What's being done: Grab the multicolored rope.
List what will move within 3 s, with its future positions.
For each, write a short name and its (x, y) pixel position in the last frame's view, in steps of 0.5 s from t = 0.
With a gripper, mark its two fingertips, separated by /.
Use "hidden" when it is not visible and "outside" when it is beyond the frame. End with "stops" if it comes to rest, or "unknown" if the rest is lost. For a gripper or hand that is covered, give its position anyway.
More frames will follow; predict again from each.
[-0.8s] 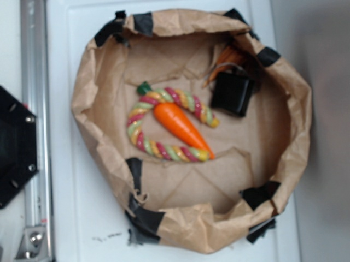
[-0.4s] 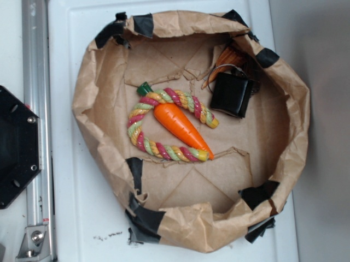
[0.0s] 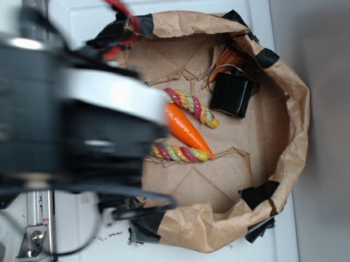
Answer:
multicolored twisted rope: (171, 125) hidden hidden hidden (178, 116) (178, 112) (178, 107)
orange toy carrot: (178, 122) (178, 122) (178, 122) hidden hidden hidden (192, 110)
black wallet with wire ring: (232, 94) (232, 94) (232, 94) (234, 95) (243, 95) (246, 96) (249, 96)
black robot gripper: (112, 90)/(107, 183) (174, 90)/(167, 176) (201, 92)/(194, 172) (183, 99)/(175, 170) (181, 108)/(174, 158) (176, 110)/(171, 145) (171, 113)/(167, 131)

